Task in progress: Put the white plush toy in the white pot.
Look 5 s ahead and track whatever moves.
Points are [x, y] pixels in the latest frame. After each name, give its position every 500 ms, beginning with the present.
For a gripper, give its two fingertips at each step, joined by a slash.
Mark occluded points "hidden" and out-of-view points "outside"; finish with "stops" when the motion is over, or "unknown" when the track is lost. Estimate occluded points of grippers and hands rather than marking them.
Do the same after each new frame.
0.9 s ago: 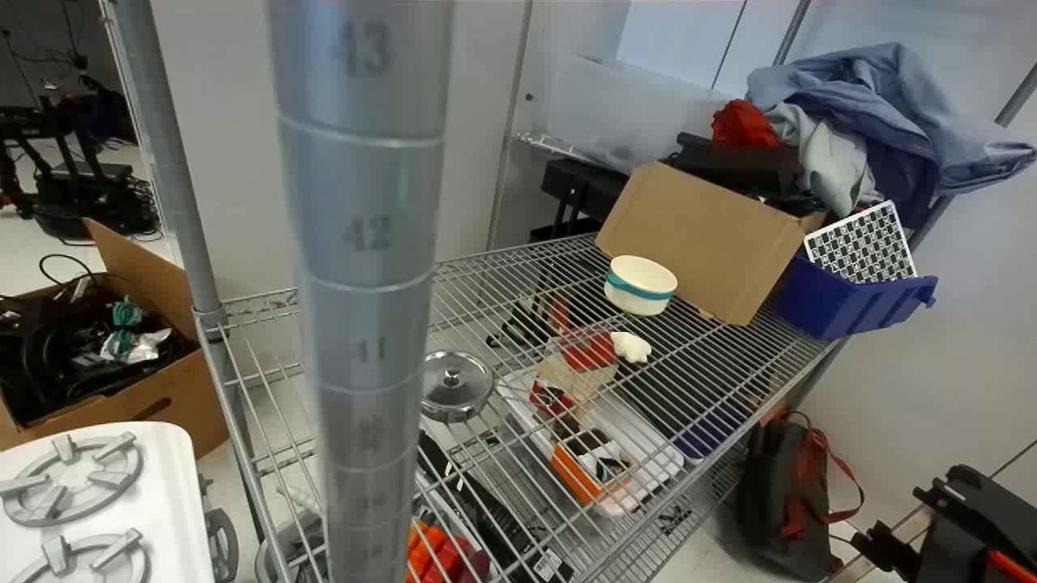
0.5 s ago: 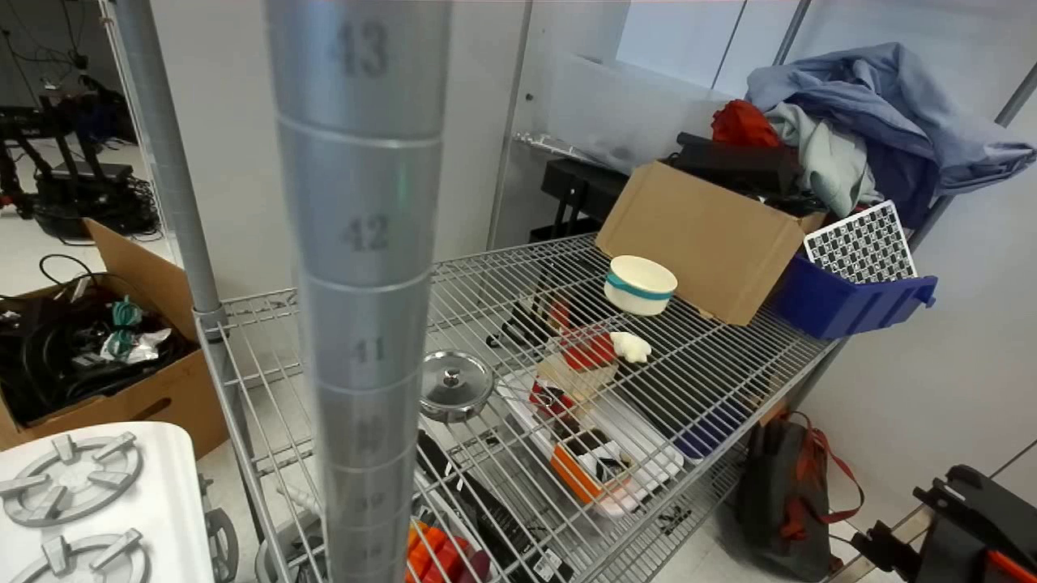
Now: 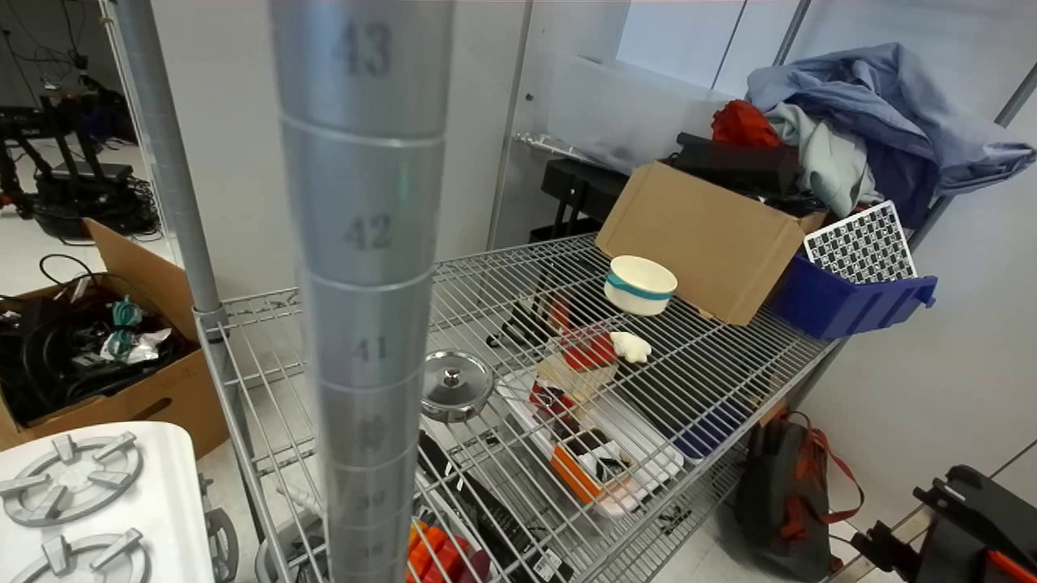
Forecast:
white plush toy: [630, 347] [630, 347] [630, 347] [630, 347] [630, 347] [630, 347] [633, 339] [654, 284] [674, 228] [667, 248] [659, 267]
gripper: outside outside [878, 254]/[833, 257] [765, 270]/[716, 270] [706, 302]/[657, 304] [673, 333]/[624, 337] [646, 347]/[615, 349] [635, 314]/[630, 314] [678, 231]/[674, 231] [680, 260]/[677, 260] [662, 270]/[658, 269]

